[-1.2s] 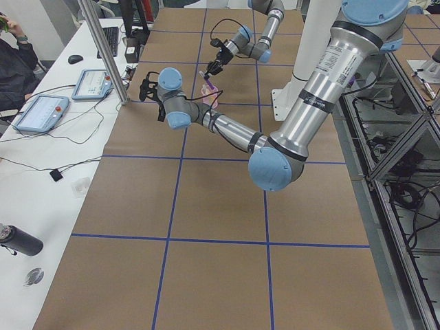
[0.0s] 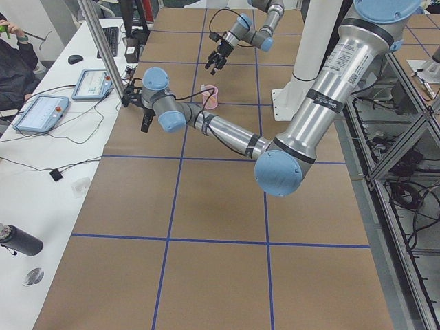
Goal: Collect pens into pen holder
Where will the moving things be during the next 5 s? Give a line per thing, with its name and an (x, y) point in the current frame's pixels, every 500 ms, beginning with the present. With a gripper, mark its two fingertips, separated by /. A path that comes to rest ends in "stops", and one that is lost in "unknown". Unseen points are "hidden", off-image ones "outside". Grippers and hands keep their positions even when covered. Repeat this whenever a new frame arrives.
robot's left gripper: (145, 131)/(151, 113) (125, 172)/(142, 160) (131, 214)/(150, 202) (147, 246)/(165, 231) (163, 232)/(178, 213) (186, 228)/(197, 207) (196, 240)/(204, 216) stops
robot's right gripper: (211, 75)/(206, 69) (209, 64)/(209, 57) (202, 48)/(205, 40) (200, 37)/(203, 29) (208, 16)/(209, 9) (217, 8)/(218, 3) (219, 4)/outside stops

